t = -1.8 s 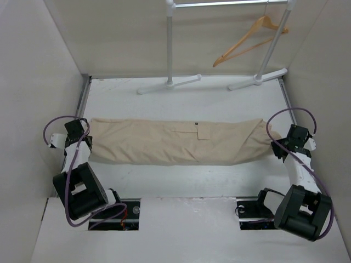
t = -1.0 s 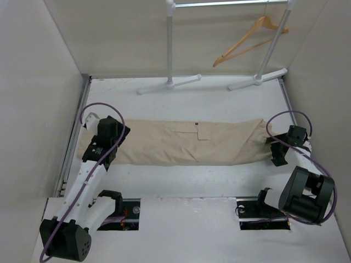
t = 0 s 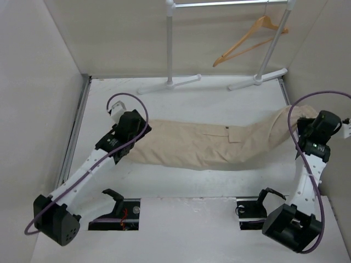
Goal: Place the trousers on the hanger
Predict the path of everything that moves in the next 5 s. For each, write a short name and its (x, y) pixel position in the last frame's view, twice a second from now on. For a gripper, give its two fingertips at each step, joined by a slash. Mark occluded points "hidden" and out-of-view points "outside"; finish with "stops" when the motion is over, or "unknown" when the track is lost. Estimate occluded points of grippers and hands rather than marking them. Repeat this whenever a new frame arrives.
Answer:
beige trousers: (215, 142) (215, 139) (183, 141) (169, 146) (170, 146) (170, 146) (170, 146) (170, 146) (171, 147) (170, 145) (170, 143)
robot's left gripper: (136, 132)/(147, 124) (129, 117)/(140, 108) (97, 136)/(105, 123) (98, 137)/(107, 124) (148, 137)/(160, 130) (145, 137)/(154, 130) (207, 112)/(221, 113) (211, 121)/(222, 125) (214, 123)/(219, 125) (212, 119)/(214, 119) (207, 114)/(209, 114)
robot's right gripper: (302, 119)/(302, 119) (263, 91)/(263, 91) (159, 103)/(159, 103) (154, 136)/(165, 137) (210, 154)/(211, 154) (217, 167)/(220, 168) (222, 155)/(228, 159) (222, 160)/(225, 162) (219, 160)/(223, 162) (224, 161)/(224, 161) (225, 166)/(227, 167)

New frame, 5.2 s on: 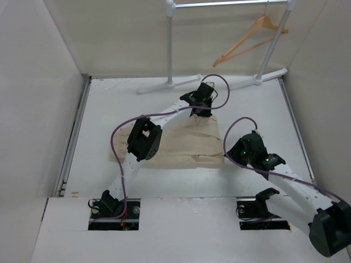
beige trousers: (169, 143) (169, 143) (169, 143) (169, 143) (169, 143) (170, 144) (173, 147) (175, 150) (174, 150) (170, 147) (168, 144)
robot's left gripper: (208, 115)/(210, 115) (208, 117)/(210, 117) (208, 115)/(210, 115) (208, 114)/(210, 114) (208, 116)/(210, 116) (207, 115)/(209, 115) (208, 116)/(209, 116) (202, 116)/(209, 115) (181, 133)/(187, 132) (142, 146)/(147, 141) (130, 129)/(134, 124)
robot's right gripper: (225, 155)/(229, 158) (221, 151)/(222, 152) (222, 151)/(222, 151) (227, 162)/(230, 164) (219, 148)/(224, 152) (223, 149)/(223, 149) (227, 166)/(227, 166) (227, 166)/(233, 171) (221, 140)/(221, 140) (215, 133)/(215, 133) (205, 109)/(212, 114)

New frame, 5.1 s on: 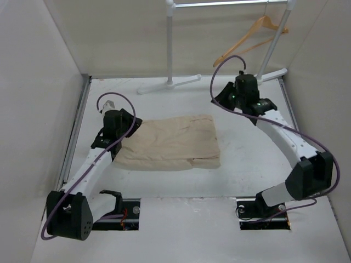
wooden hanger: (252, 41) (252, 41) (253, 40) (254, 38) (252, 35) (237, 66) (220, 105) (218, 116) (215, 124) (214, 134) (215, 140)
robot's left gripper: (136, 125)/(141, 120) (157, 130)/(163, 128) (157, 136)/(164, 134) (155, 137)/(161, 134) (152, 138)/(160, 136) (156, 103)/(167, 99) (192, 106)/(206, 105) (207, 108)/(218, 108) (213, 110)/(216, 110) (202, 123)/(205, 122) (206, 133)/(208, 132)
robot's right gripper: (213, 100)/(214, 101) (238, 36)/(245, 43) (231, 46)/(237, 53) (227, 51)/(230, 54) (221, 50)/(223, 53) (212, 79)/(214, 81) (199, 133)/(202, 134) (198, 140)/(200, 141) (202, 145)/(207, 146) (225, 136)/(225, 136) (213, 137)/(219, 140)

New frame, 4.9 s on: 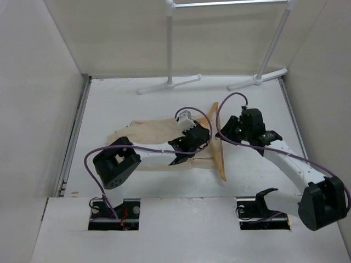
beige trousers: (168, 144) (168, 144) (170, 143) (179, 141) (182, 141) (185, 127) (206, 113) (198, 128) (204, 120) (220, 98) (230, 79)
wooden hanger: (216, 140) (214, 139) (207, 139) (187, 139) (181, 142) (188, 116) (197, 98) (201, 112) (203, 103) (219, 70) (236, 47)
robot's left gripper: (206, 131)/(208, 130) (206, 134)/(208, 132) (202, 134)/(204, 133) (177, 132)/(179, 131) (171, 135)/(174, 134) (183, 108)/(186, 107) (194, 86)/(198, 86) (200, 97)/(203, 97) (185, 88)/(210, 89) (118, 101)/(140, 94) (112, 135)/(133, 125)
robot's right gripper: (216, 135)/(220, 137) (212, 138)/(219, 142) (214, 138)/(214, 138) (226, 129)/(226, 129) (228, 131)/(229, 132) (227, 123)/(236, 130) (210, 114)/(217, 115) (186, 127)/(193, 126) (188, 125)/(190, 125) (202, 81)/(204, 83) (219, 48)/(221, 51)

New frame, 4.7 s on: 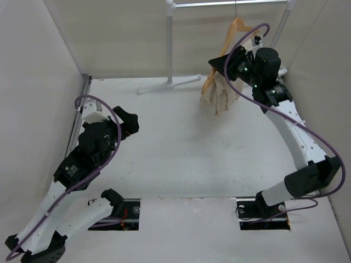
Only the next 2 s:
beige trousers: (227, 80) (232, 78) (236, 75) (236, 71) (237, 68)
wooden hanger: (231, 49) (239, 46) (245, 43) (241, 44) (240, 39)
robot's left gripper: (115, 123)/(136, 114) (111, 137)/(130, 127) (112, 142)/(131, 130) (112, 142)/(130, 130) (123, 142)/(142, 131)
robot's right gripper: (210, 61)/(212, 63) (225, 45)/(226, 48) (226, 48)/(228, 51) (229, 39)/(235, 52) (236, 82)/(245, 92)

